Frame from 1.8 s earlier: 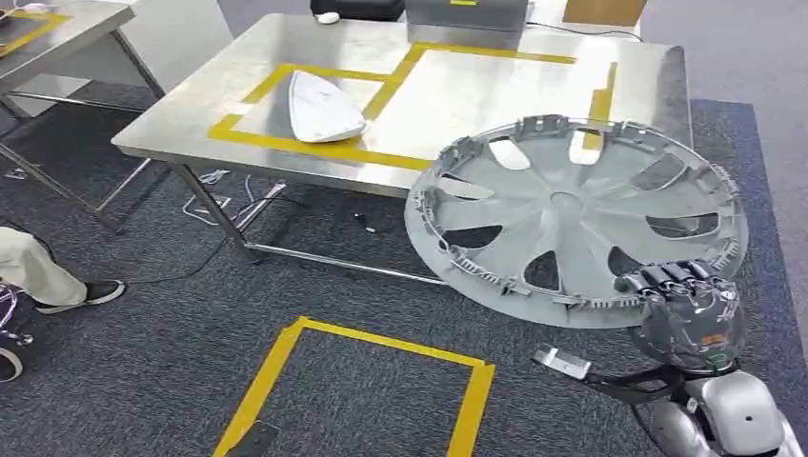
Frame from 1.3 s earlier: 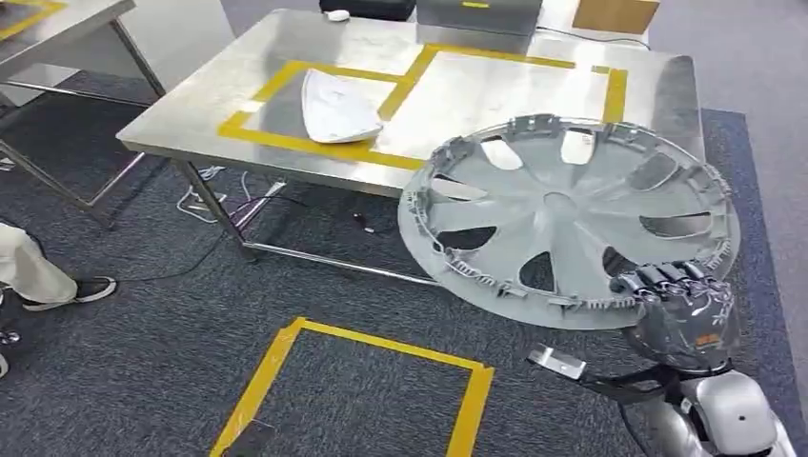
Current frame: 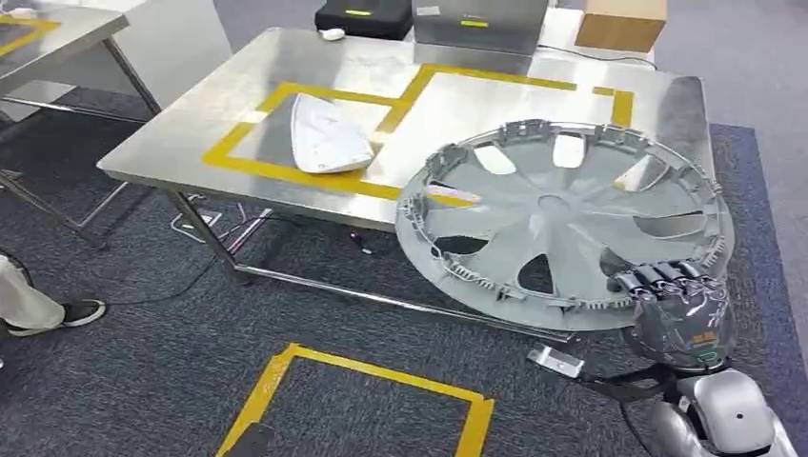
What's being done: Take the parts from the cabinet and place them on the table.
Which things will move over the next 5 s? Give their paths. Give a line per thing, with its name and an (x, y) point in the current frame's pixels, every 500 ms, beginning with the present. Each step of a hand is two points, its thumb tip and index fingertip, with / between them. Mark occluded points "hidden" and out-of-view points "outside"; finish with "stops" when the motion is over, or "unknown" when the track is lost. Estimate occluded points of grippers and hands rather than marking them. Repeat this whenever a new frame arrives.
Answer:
gray wheel cover: (564, 225) (562, 227) (546, 222) (509, 190) (486, 171) (478, 170) (475, 170) (465, 169) (448, 173) (443, 193) (450, 194)
white mirror cover: (328, 136) (300, 154) (289, 171) (286, 180) (281, 184) (273, 184) (278, 181) (289, 180) (296, 181) (269, 181) (270, 183)
right robot hand: (609, 259)/(612, 284) (608, 261)/(610, 285) (603, 255)/(601, 279) (569, 224)/(562, 240) (534, 200)/(527, 204) (509, 190)/(505, 178) (502, 186)/(500, 173) (485, 187)/(478, 169) (459, 191)/(445, 165) (472, 196)/(464, 157) (541, 210)/(553, 163)

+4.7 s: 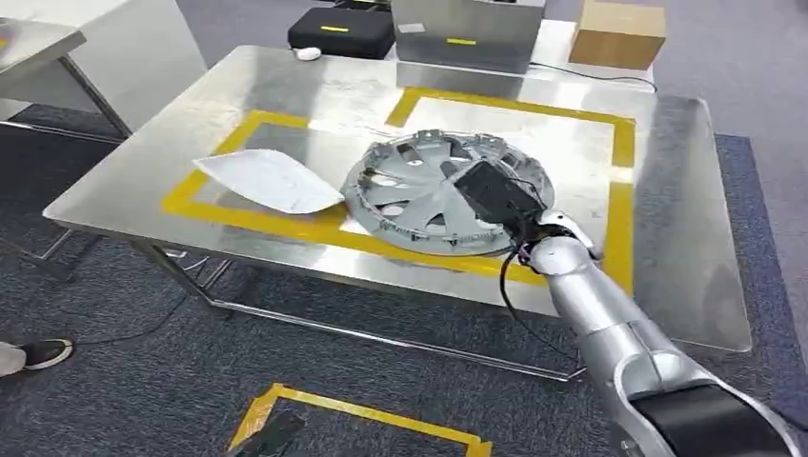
gray wheel cover: (448, 193) (451, 194) (461, 183) (459, 169) (463, 146) (451, 128) (458, 113) (463, 107) (486, 107) (566, 115) (631, 124)
white mirror cover: (270, 181) (269, 184) (285, 170) (291, 157) (308, 134) (306, 119) (317, 102) (324, 96) (349, 93) (428, 91) (492, 91)
right robot hand: (484, 198)/(484, 160) (591, 220)/(614, 165) (695, 318)/(732, 273) (757, 377)/(803, 338) outside outside outside outside outside outside outside

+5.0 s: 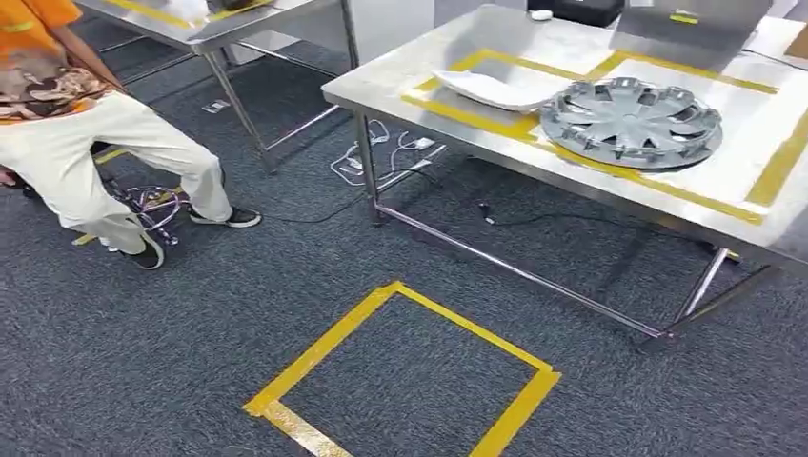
gray wheel cover: (631, 124) (728, 152) hidden hidden hidden hidden hidden hidden hidden hidden hidden
white mirror cover: (492, 91) (587, 102) (677, 119) (765, 136) hidden hidden hidden hidden hidden hidden hidden
human hand on the left: (14, 183)/(5, 184) (105, 150)/(95, 150) (194, 131)/(184, 129) (282, 114)/(273, 113) (370, 106)/(362, 104) (463, 108)/(453, 104) (546, 119)/(536, 116) (639, 137)/(628, 133) (735, 165)/(725, 160) outside outside

